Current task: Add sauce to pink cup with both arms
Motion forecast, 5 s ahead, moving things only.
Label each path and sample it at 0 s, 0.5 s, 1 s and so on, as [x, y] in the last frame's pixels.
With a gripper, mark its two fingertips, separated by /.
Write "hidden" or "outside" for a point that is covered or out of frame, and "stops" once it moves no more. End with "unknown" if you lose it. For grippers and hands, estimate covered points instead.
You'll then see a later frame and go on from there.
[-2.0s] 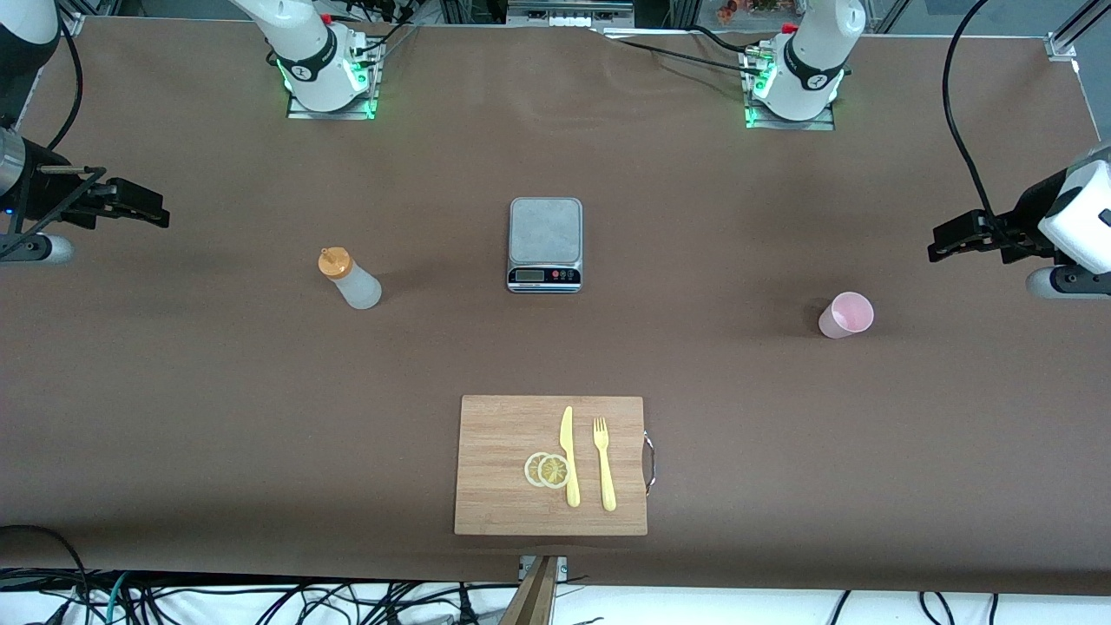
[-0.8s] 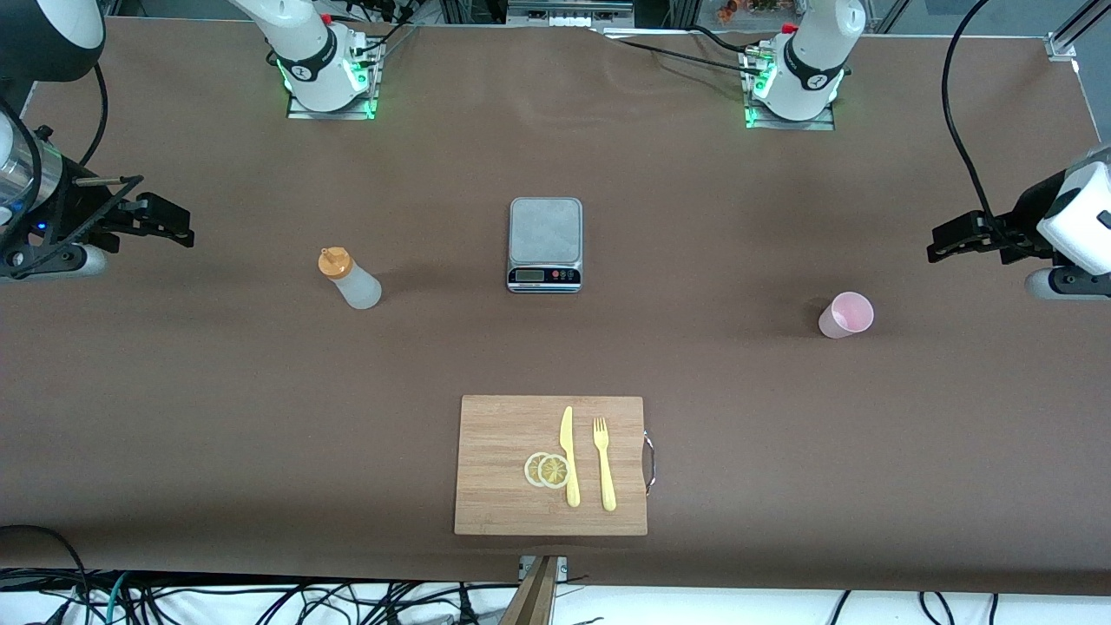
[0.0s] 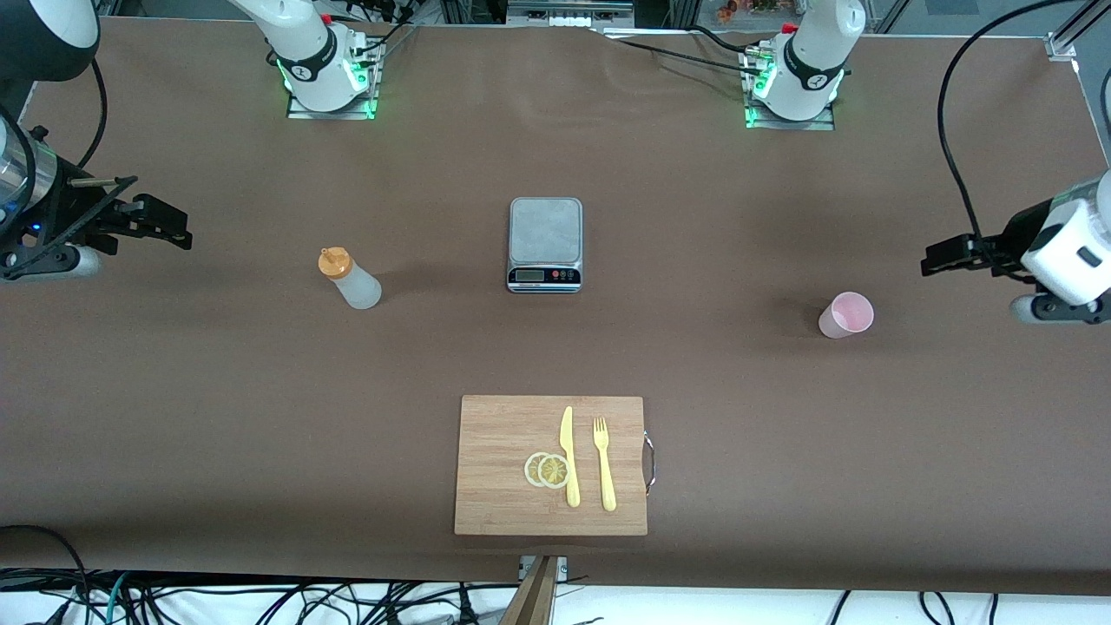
pink cup: [845, 314] [845, 314] [845, 314] [845, 314] [845, 314] [845, 314] [826, 319] [783, 315] [669, 278] [590, 251] [559, 237]
robot's left gripper: [926, 267]/[991, 267] [893, 305]/[950, 305] [876, 309]/[926, 312] [868, 310]/[914, 314] [859, 314]/[902, 318] [858, 314]/[881, 316] [865, 317]/[866, 317] [805, 324]/[807, 325] [675, 279]/[676, 279] [608, 249]/[610, 249] [578, 227]/[580, 227]

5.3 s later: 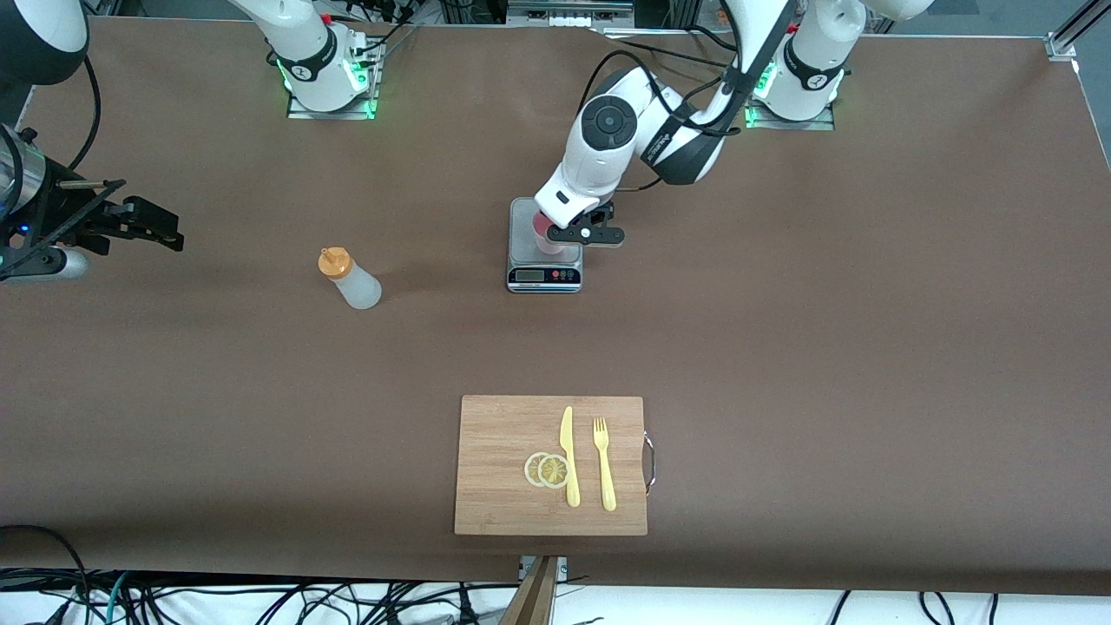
robot's left gripper: [568, 224]/[570, 224] [559, 225]/[574, 225] [558, 230]/[607, 229] [646, 269]/[701, 265] [788, 290]/[844, 285] [888, 266]/[947, 259] [920, 256]/[983, 257] [895, 247]/[959, 252] stops
robot's right gripper: [109, 248]/[177, 245] [113, 249]/[181, 245] [114, 249]/[182, 245] [114, 249]/[183, 245] [119, 249]/[187, 245] [122, 252]/[189, 247] [141, 252]/[204, 238] [166, 258]/[205, 223] [215, 278]/[234, 233] [265, 298]/[270, 250] [311, 294]/[306, 247]

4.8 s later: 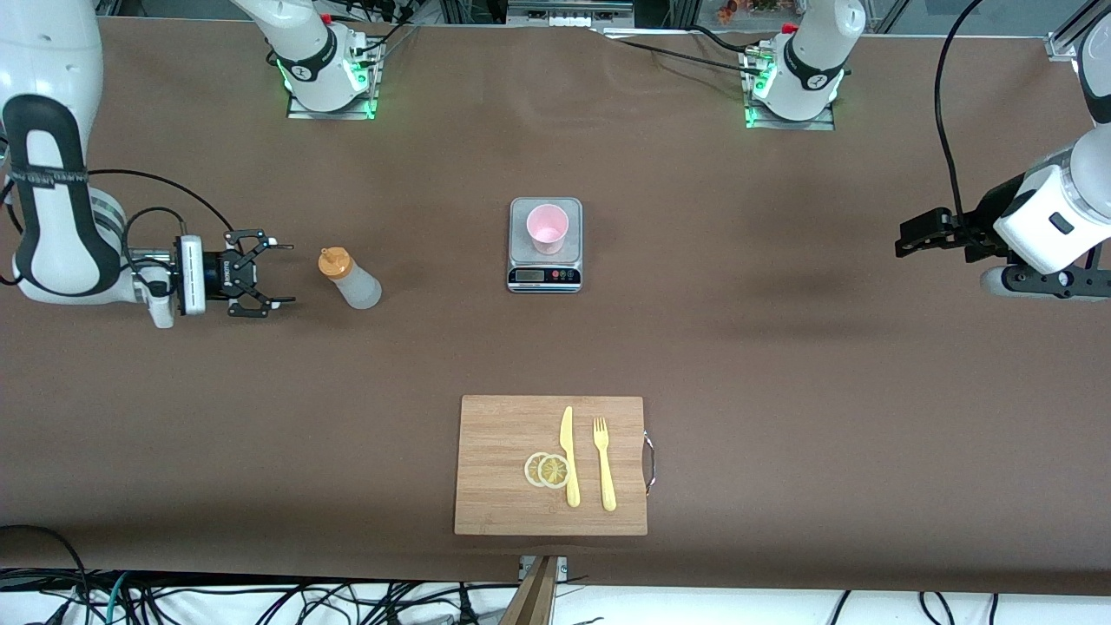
sauce bottle with orange cap: [351, 279] [351, 279] [351, 279] [349, 279] [357, 274] [396, 266] [421, 254] [441, 242] [460, 230] [473, 220] [476, 216]
robot's right gripper: [295, 296]/[293, 248] [335, 301]/[329, 256] [356, 299]/[348, 256] [364, 286]/[359, 264] [371, 282]/[363, 259] [409, 280]/[400, 255] [432, 268]/[427, 249] [450, 252]/[448, 234] [461, 243]/[460, 225] [470, 235]/[470, 218] [468, 230]/[468, 214]

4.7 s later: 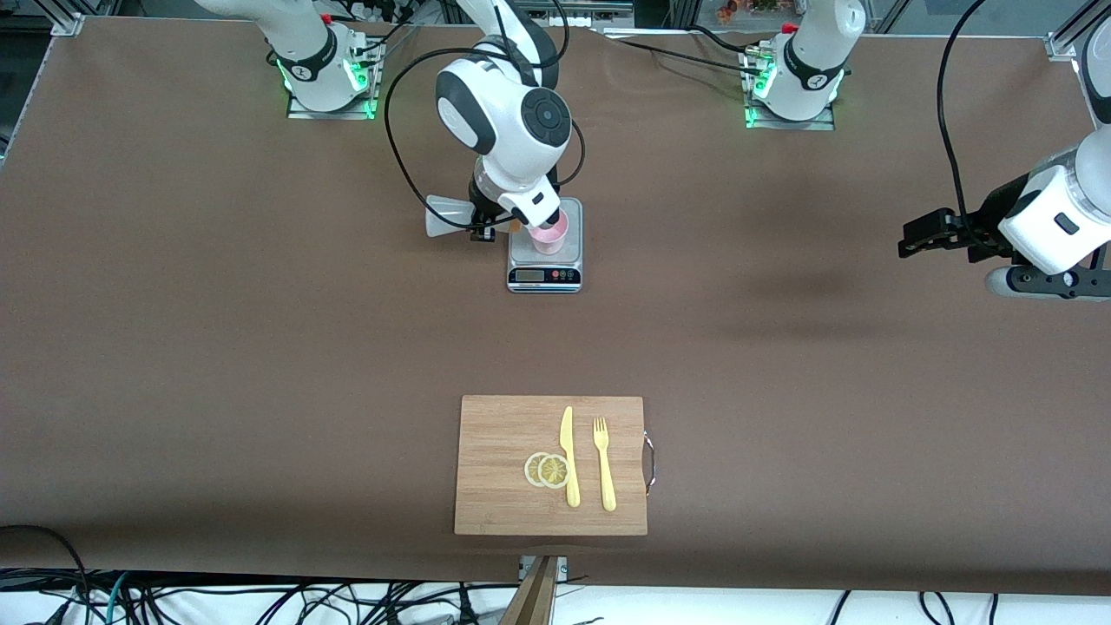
sauce bottle with orange cap: [476, 217] [476, 215] [477, 214] [476, 221] [472, 222] [404, 226] [349, 238] [333, 252] [323, 266] [317, 270] [314, 269]
robot's right gripper: [470, 231]/[470, 214] [468, 230]/[468, 213] [471, 226]/[472, 209] [476, 236]/[478, 219] [469, 238]/[470, 220] [410, 240]/[408, 220] [362, 245]/[357, 226] [340, 264]/[333, 247] [336, 272]/[330, 257] [336, 279]/[323, 249] [294, 288]/[275, 247]

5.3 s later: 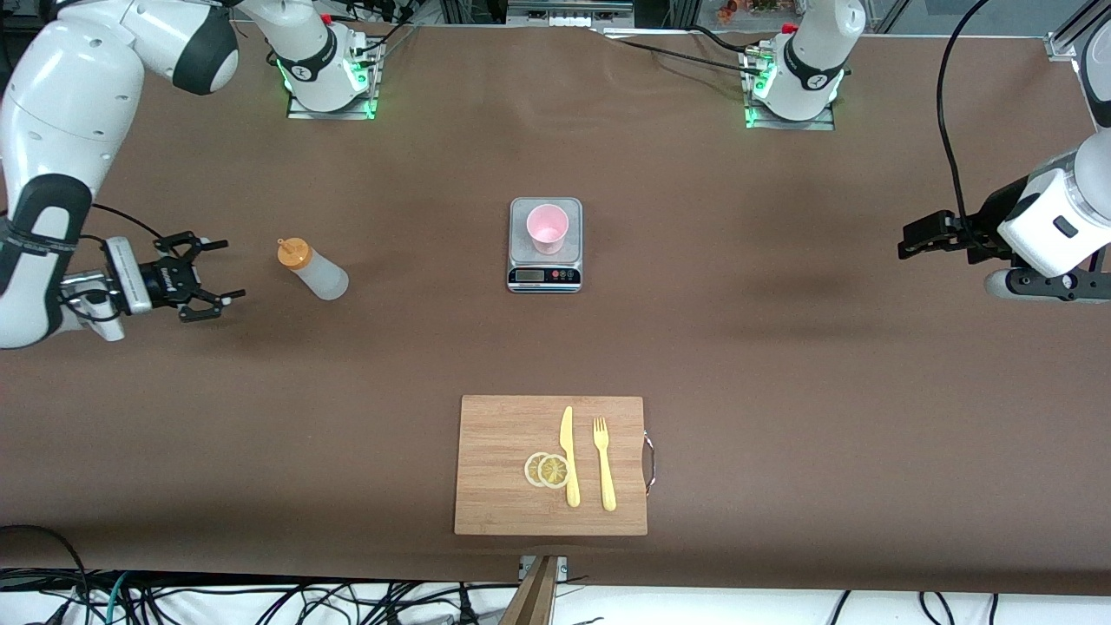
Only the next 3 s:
robot's right gripper: [246, 289]/[230, 244] [220, 292]/[208, 240] [214, 308]/[215, 255] [174, 296]/[206, 249] [126, 257]/[186, 231] [145, 208]/[209, 206] [96, 221]/[162, 222]

